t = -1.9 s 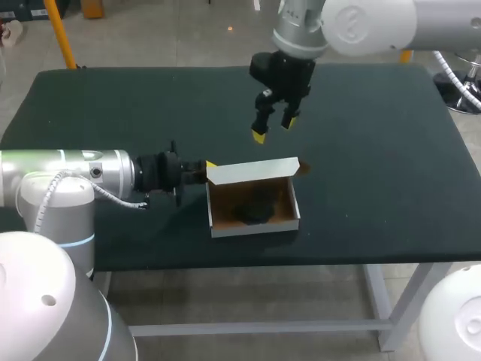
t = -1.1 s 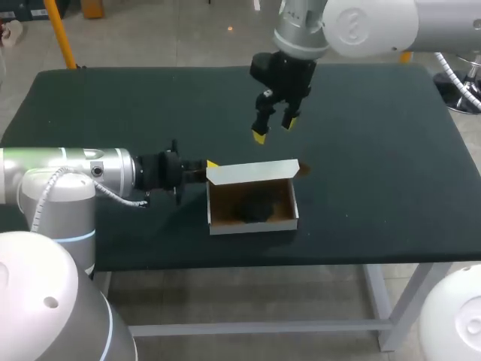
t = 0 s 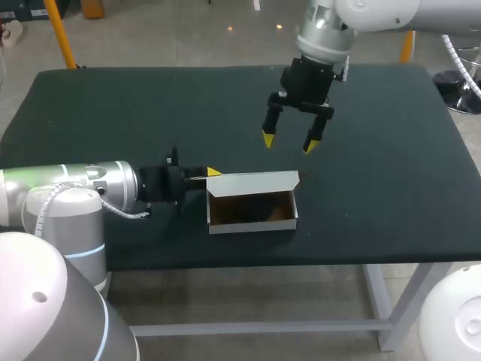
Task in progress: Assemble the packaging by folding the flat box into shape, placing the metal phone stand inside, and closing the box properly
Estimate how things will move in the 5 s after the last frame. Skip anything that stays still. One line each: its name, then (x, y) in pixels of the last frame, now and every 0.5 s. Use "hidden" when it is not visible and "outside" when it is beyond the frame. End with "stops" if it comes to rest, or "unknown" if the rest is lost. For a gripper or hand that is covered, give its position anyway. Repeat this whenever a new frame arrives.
robot's left gripper: (214, 176) (214, 179) (214, 180) (214, 183) (215, 186) (215, 187) (215, 189) (215, 189) (214, 190) (214, 192) (208, 192)
robot's right gripper: (290, 145) (289, 143) (291, 151) (294, 157) (294, 167) (293, 172) (294, 178) (297, 182) stops

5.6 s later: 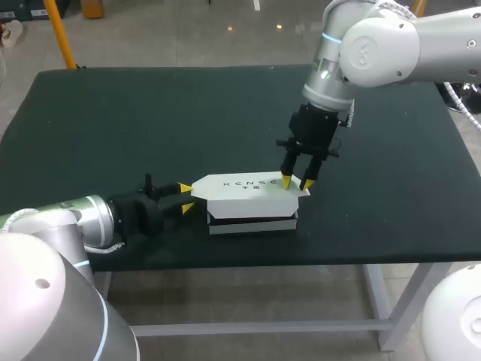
robot's left gripper: (187, 196) (167, 188) (167, 177) (168, 168) (177, 146) (179, 140) (190, 146) (195, 145) (197, 150) (203, 158) (205, 174)

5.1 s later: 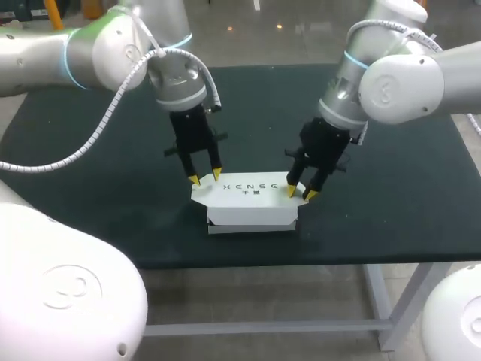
robot's left gripper: (205, 177) (204, 185) (205, 191) (205, 195) stops

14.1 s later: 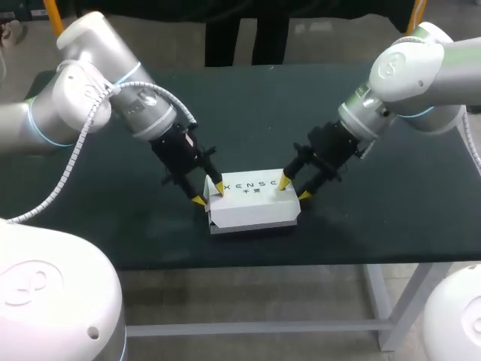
robot's left gripper: (211, 195) (211, 193) (212, 190) (212, 188) (212, 186) (212, 183) (212, 180) (211, 179) (210, 178) stops
robot's right gripper: (293, 191) (293, 189) (293, 187) (294, 185) (294, 183) (293, 179) (293, 177) (292, 177) (291, 176) stops

